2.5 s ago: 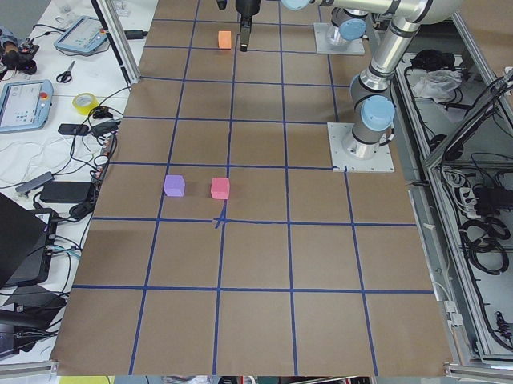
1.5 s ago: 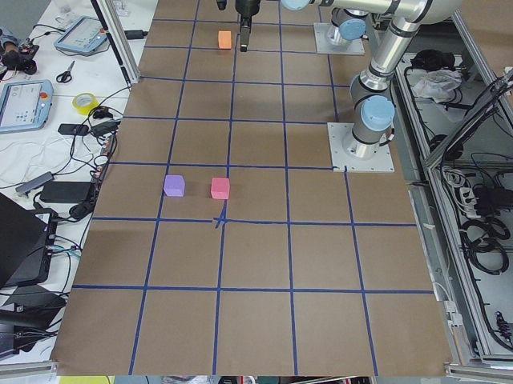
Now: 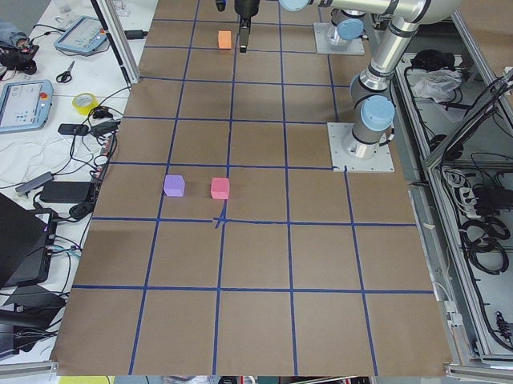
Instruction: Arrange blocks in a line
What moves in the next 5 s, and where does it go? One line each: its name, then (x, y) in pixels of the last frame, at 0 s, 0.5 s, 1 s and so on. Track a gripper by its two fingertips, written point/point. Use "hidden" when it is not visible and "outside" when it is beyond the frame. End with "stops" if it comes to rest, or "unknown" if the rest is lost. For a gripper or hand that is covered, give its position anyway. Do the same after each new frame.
orange block: (224, 40) (224, 40) (224, 40) (224, 40) (224, 40) (224, 40) (224, 39) (220, 42) (214, 53) (209, 75) (206, 79)
robot's right gripper: outside (234, 4)/outside (221, 21)/(223, 11) (219, 33)/(220, 24) (220, 41)/(220, 31) (221, 45)/(222, 35) (223, 46)/(223, 40) (217, 42)/(218, 36) (211, 57)/(213, 51) (206, 80)/(207, 73) (200, 89)/(201, 82)

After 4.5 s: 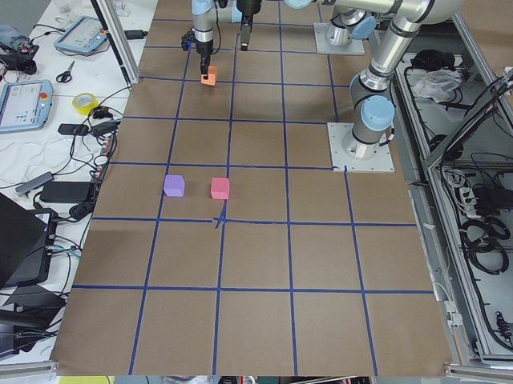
orange block: (208, 76) (206, 79) (204, 83) (203, 84) stops
robot's left gripper: (244, 51)/(246, 35) (247, 52)/(248, 35) (246, 53)/(247, 36) (246, 53)/(247, 36) (246, 53)/(246, 37) (236, 56)/(237, 39) (215, 63)/(217, 47) (205, 74)/(206, 60) (204, 87)/(206, 73) (203, 87)/(204, 72) (204, 90)/(205, 76)
robot's right gripper: (205, 81)/(207, 74) (200, 89)/(201, 83) (199, 86)/(201, 76) (199, 60)/(201, 50) (210, 16)/(211, 6) (230, 1)/outside outside outside outside stops

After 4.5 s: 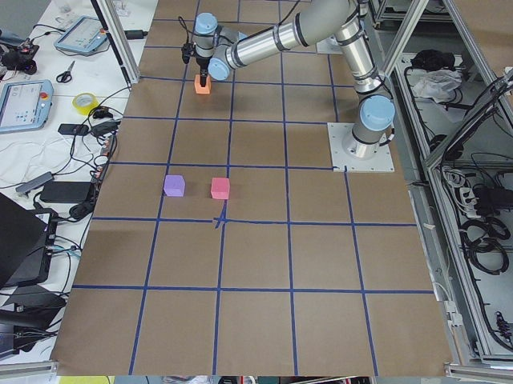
orange block: (203, 84) (199, 87) (196, 89) (190, 114) (186, 145) (191, 173) (194, 181) (195, 183) (197, 185) (198, 188) (199, 191)
robot's left gripper: (203, 87)/(204, 72) (204, 90)/(205, 76) (200, 90)/(200, 81) (188, 107)/(189, 99) (188, 150)/(190, 141) (194, 180)/(197, 170) (193, 184)/(196, 174) (196, 185)/(198, 175) (198, 187)/(200, 177) (201, 195)/(202, 184) (202, 195)/(203, 185)

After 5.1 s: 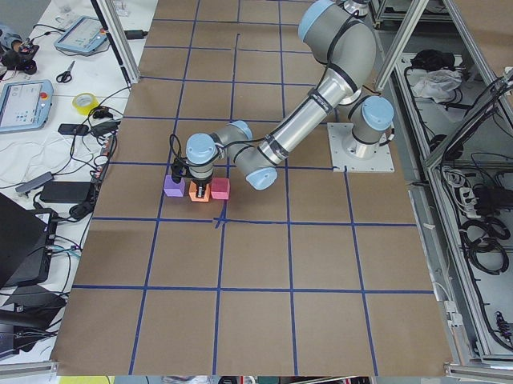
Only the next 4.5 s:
robot's left gripper: (201, 195)/(203, 184) (202, 193)/(203, 183) (202, 192)/(203, 182) (202, 192)/(203, 182) (202, 194)/(204, 179) (201, 190)/(203, 174) (206, 172)/(208, 151) (219, 106)/(221, 88) (234, 64)/(235, 50) (237, 57)/(240, 42)

